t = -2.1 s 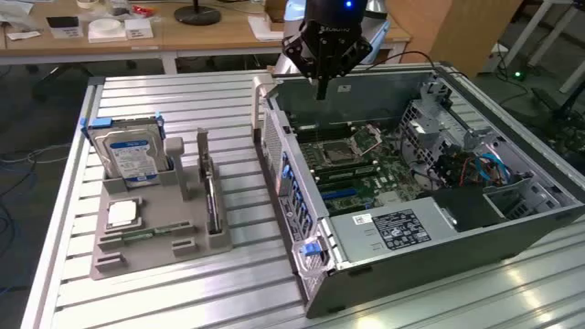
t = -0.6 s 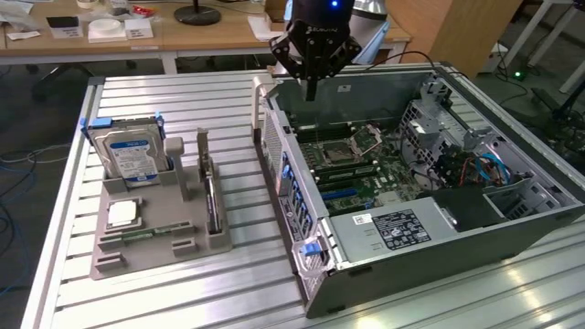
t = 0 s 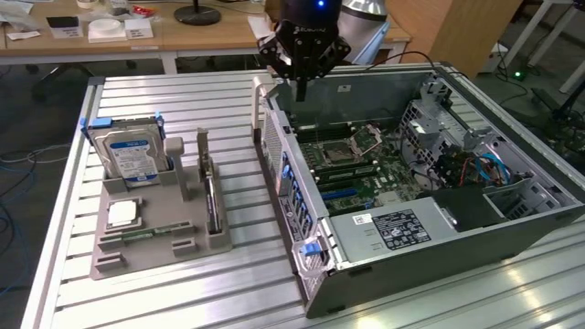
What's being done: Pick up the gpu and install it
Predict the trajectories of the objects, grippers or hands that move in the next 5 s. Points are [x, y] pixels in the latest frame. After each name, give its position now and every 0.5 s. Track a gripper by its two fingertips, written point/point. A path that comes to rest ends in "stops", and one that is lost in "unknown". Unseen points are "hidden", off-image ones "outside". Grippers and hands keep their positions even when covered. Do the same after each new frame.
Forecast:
gripper: [297, 99]/[297, 99] [289, 100]/[289, 100] [281, 101]/[281, 101] [273, 101]/[272, 101] [264, 102]/[264, 102] [255, 103]/[255, 103] [246, 104]/[245, 104] [237, 105]/[236, 105] [227, 105]/[227, 105] [217, 106]/[217, 106] [208, 107]/[208, 107]

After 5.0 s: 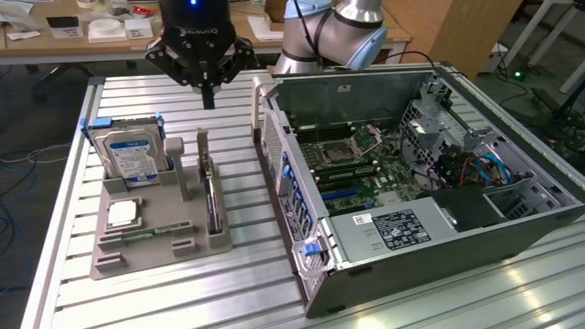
gripper: [208, 107]/[208, 107] [202, 108]/[202, 108] [201, 108]/[201, 108] [201, 108]/[201, 108] [201, 108]/[201, 108] [206, 108]/[196, 108] [211, 107]/[191, 108] [218, 107]/[182, 109] [218, 113]/[181, 115] [218, 119]/[182, 122] [220, 128]/[183, 130]

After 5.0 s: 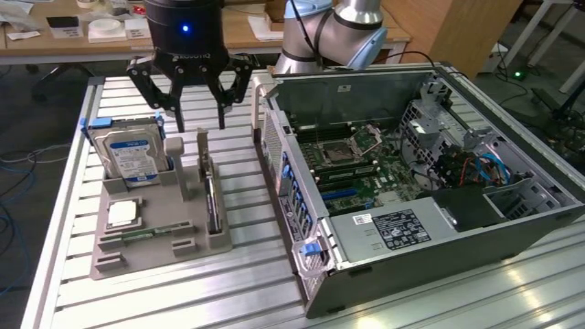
gripper: [220, 128]/[183, 130] [220, 131]/[184, 134] [222, 134]/[181, 137] [224, 137]/[179, 141] [224, 141]/[180, 146] [225, 145]/[181, 150] [225, 149]/[182, 155] [225, 154]/[183, 159] [225, 158]/[184, 164] [225, 162]/[184, 168] [224, 166]/[184, 172]

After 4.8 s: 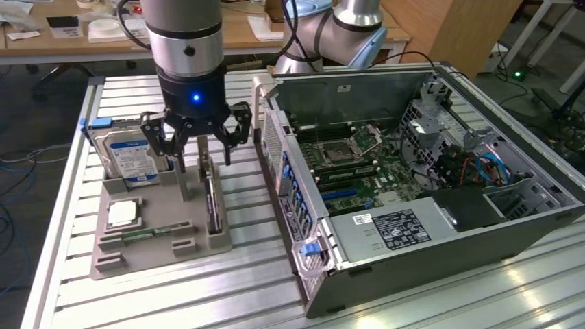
gripper: [225, 164]/[184, 170] [224, 168]/[185, 174] [225, 171]/[185, 178] [225, 175]/[186, 181] [225, 179]/[187, 185] [225, 182]/[187, 188] [225, 185]/[188, 191] [226, 188]/[189, 194] [226, 191]/[189, 197] [226, 194]/[190, 200] [226, 197]/[190, 202]

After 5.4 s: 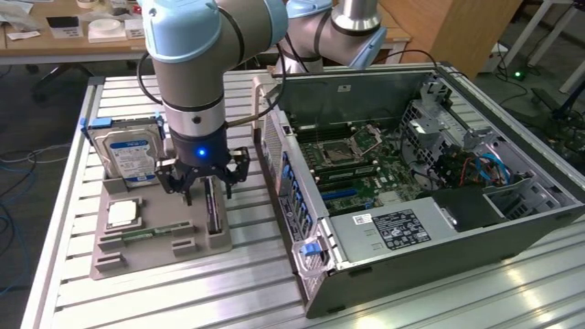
gripper: [226, 197]/[190, 202] [225, 197]/[191, 203] [221, 201]/[197, 205] [221, 201]/[196, 205] [218, 202]/[199, 205] [216, 203]/[201, 205] [215, 203]/[203, 205] [214, 203]/[204, 205] [214, 203]/[204, 205] [214, 200]/[203, 202] [213, 193]/[202, 195]

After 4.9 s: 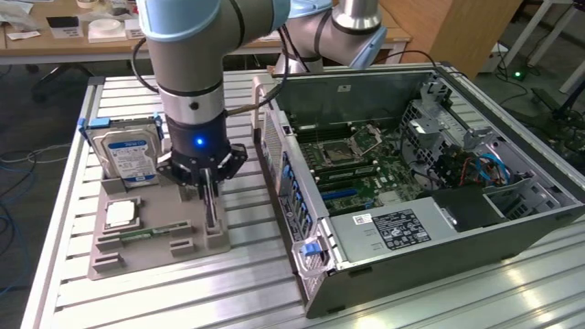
graphics card with metal bracket: [208, 186] [207, 178] [205, 170] [204, 160] [202, 150] [200, 139] [199, 128] [197, 115] [195, 102] [194, 94] [194, 94]
gripper: [213, 195]/[202, 197] [212, 187]/[201, 188] [211, 178]/[199, 180] [210, 169]/[198, 170] [209, 159]/[196, 160] [208, 148]/[195, 149] [206, 136]/[193, 138] [205, 124]/[191, 125] [203, 110]/[188, 112] [203, 103]/[187, 105] [206, 103]/[190, 104]

